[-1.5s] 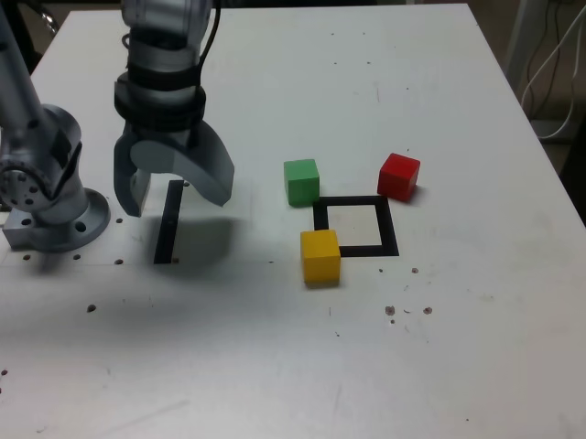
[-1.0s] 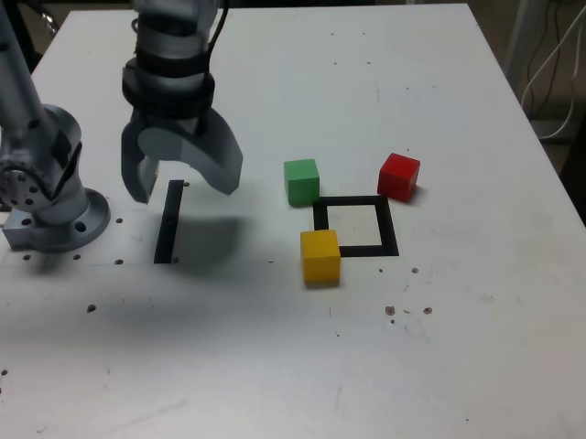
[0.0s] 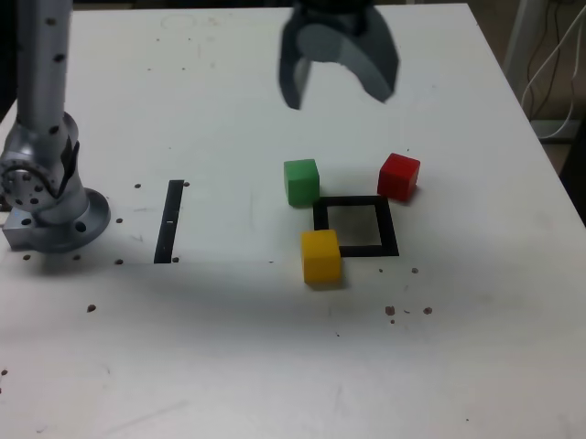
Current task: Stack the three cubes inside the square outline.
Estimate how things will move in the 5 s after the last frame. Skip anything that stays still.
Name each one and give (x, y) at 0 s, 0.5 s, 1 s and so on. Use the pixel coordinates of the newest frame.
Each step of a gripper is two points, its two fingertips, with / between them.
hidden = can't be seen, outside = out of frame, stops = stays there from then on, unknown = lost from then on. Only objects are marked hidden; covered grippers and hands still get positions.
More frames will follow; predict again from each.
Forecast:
red cube: (398, 177) (398, 177) (398, 177) (398, 177) (397, 177) (394, 177) (388, 174) (364, 180) (347, 190) (348, 199) (356, 205)
gripper: (385, 117)/(306, 96) (414, 145)/(343, 116) (427, 167)/(361, 136) (429, 196)/(368, 164) (417, 200)/(369, 176) (405, 193)/(378, 180) (395, 191)/(380, 183) (372, 185)/(352, 179) (352, 202)/(331, 197) (348, 221)/(328, 216) (369, 223)/(342, 217)

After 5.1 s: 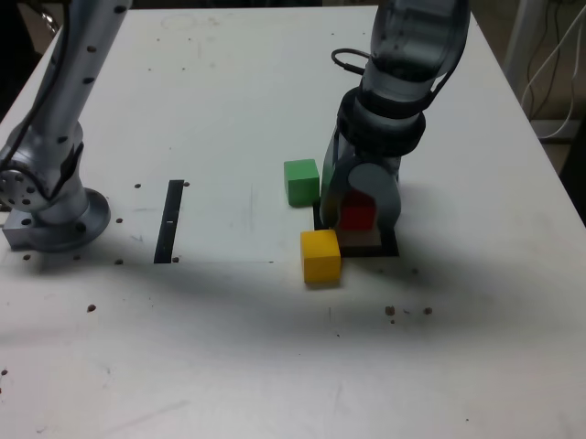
yellow cube: (320, 256) (320, 256) (320, 256) (320, 256) (320, 256) (324, 258) (330, 249) (340, 219) (355, 180) stops
gripper: (378, 225)/(341, 217) (407, 220)/(329, 202) (370, 219)/(283, 200) (342, 262)/(259, 242) (358, 290)/(286, 274) (337, 285)/(302, 279) (329, 269)/(320, 268) (305, 225)/(303, 225) (354, 195)/(351, 195) (349, 192)/(346, 191) (351, 198)/(345, 197)

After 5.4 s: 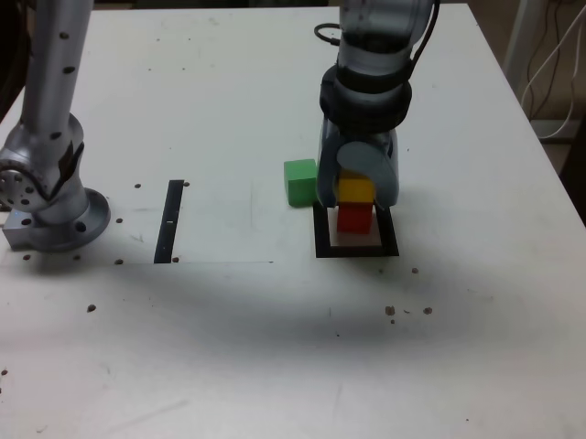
green cube: (301, 182) (301, 182) (301, 182) (301, 182) (301, 182) (301, 182) (301, 182) (301, 182) (299, 182) (295, 180) (290, 163)
gripper: (361, 199)/(343, 196) (379, 205)/(338, 196) (401, 218)/(334, 201) (409, 205)/(328, 185) (336, 132)/(251, 115) (298, 152)/(222, 144) (324, 177)/(250, 172) (331, 187)/(262, 180) (326, 196)/(272, 188) (298, 192)/(276, 188) (282, 174)/(272, 172)

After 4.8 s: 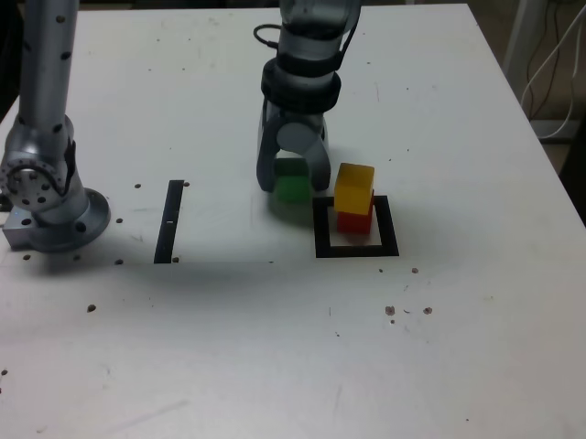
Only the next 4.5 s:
green cube: (292, 179) (286, 139) (331, 126) (350, 150) (350, 155) (350, 160) (350, 163) stops
gripper: (291, 186)/(279, 184) (284, 144)/(272, 143) (333, 134)/(321, 132) (349, 157)/(337, 154) (348, 167)/(337, 163) (365, 169)/(336, 160) (412, 180)/(330, 152) (411, 151)/(324, 128) (330, 135)/(238, 113) (259, 176)/(174, 146)

